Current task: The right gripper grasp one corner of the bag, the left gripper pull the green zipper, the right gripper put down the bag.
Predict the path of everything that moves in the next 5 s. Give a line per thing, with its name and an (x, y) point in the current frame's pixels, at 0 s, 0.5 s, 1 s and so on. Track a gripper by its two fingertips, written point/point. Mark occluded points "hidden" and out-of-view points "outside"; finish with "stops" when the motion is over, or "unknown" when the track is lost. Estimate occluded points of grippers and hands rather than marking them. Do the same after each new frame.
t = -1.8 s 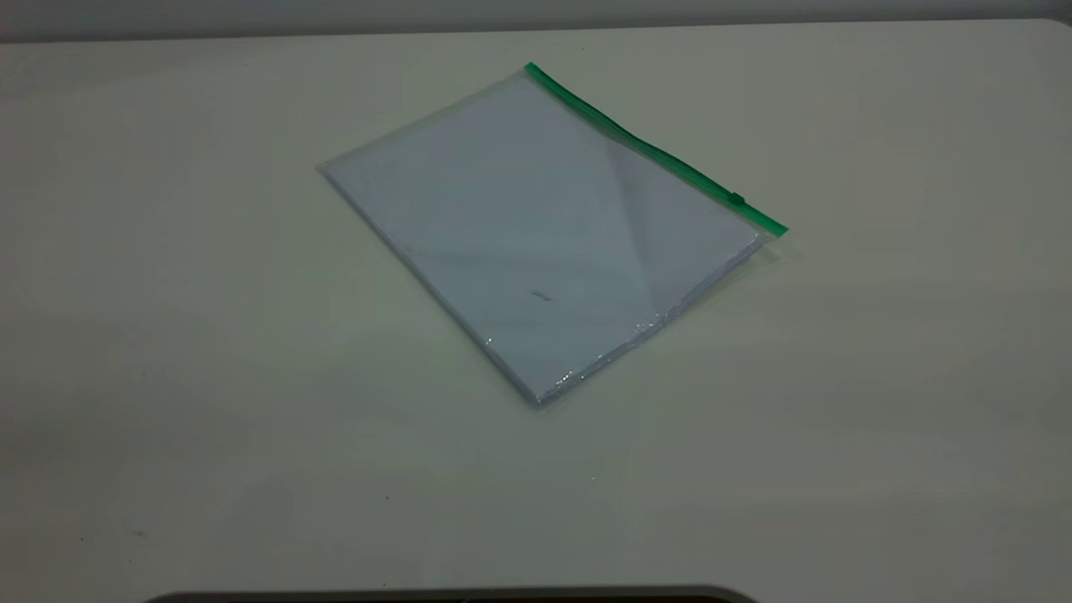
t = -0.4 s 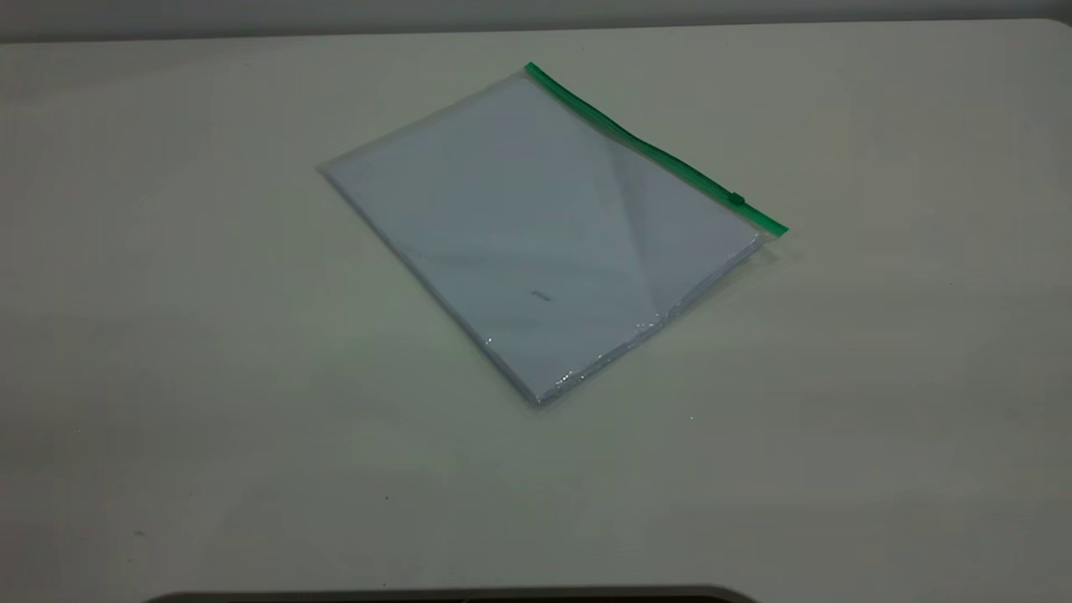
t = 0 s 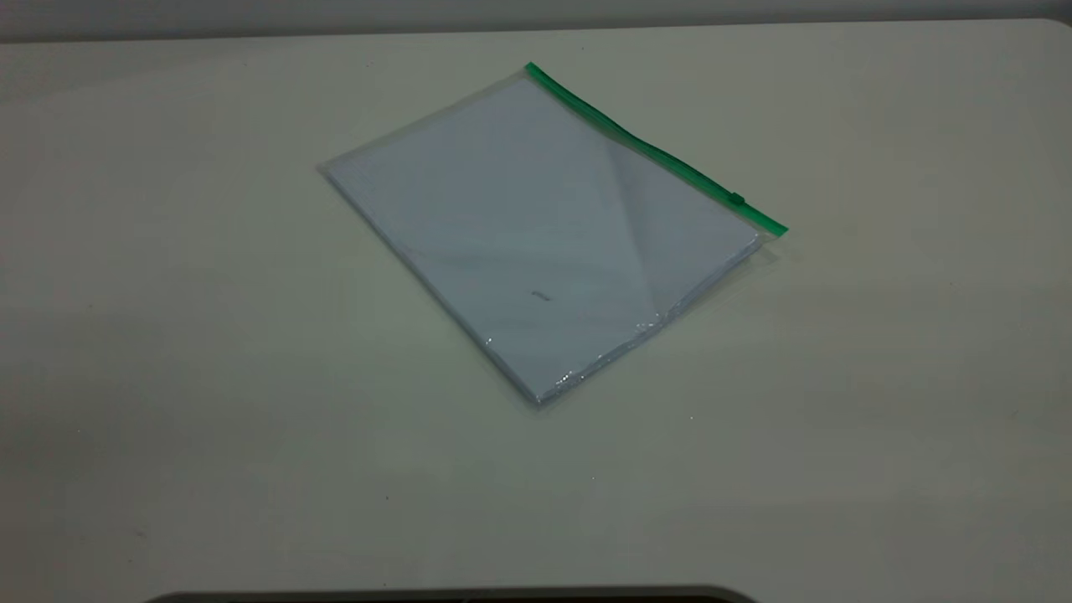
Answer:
clear plastic bag with green zipper: (546, 224) (546, 224) (546, 224) (546, 224) (546, 224) (546, 224) (532, 229) (493, 245) (433, 265) (452, 227) (452, 228)
green zipper slider: (735, 199) (735, 199) (735, 199) (735, 199) (736, 198) (737, 196) (716, 180) (662, 146) (574, 85) (556, 37) (553, 37)
robot's left gripper: outside outside outside outside outside outside outside outside outside outside (520, 3)/(539, 21)
robot's right gripper: outside outside (1056, 21)/outside (838, 181)/(894, 202) (768, 219)/(808, 243) (725, 220)/(760, 244) (698, 234)/(702, 238) (666, 277)/(668, 278) (596, 141)/(598, 141) (587, 112)/(588, 112) (585, 111)/(586, 112)

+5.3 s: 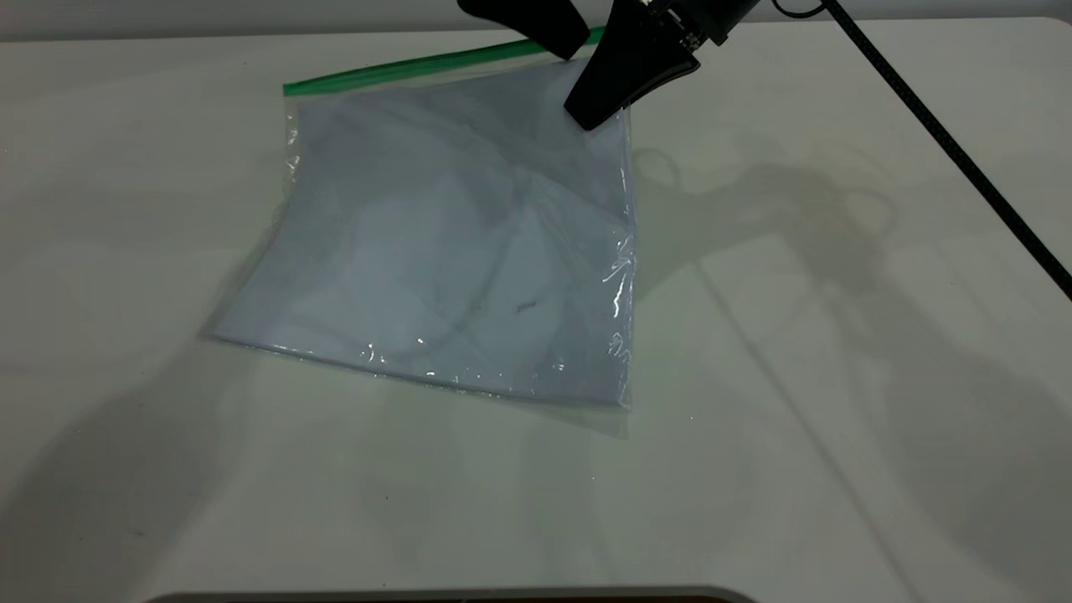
clear plastic bag with green zipper: (452, 228) (463, 226) (475, 225) (517, 212) (555, 190) (565, 166) (567, 159) (579, 156) (628, 224) stops
green zipper slider: hidden hidden hidden hidden hidden hidden hidden (313, 107) (423, 144) (434, 147) (434, 147)
robot's left gripper: (565, 22)/(585, 45) (584, 36)/(597, 51) (592, 42)/(594, 45) (587, 18)/(589, 21) (526, 35)/(527, 37) (401, 65)/(403, 67) (325, 98)/(327, 100) (281, 107)/(288, 112) outside outside outside
robot's right gripper: (585, 111)/(586, 112) (590, 112)/(591, 112) (606, 106)/(608, 106) (649, 49)/(650, 50) (665, 11)/(666, 12) outside outside outside outside outside outside

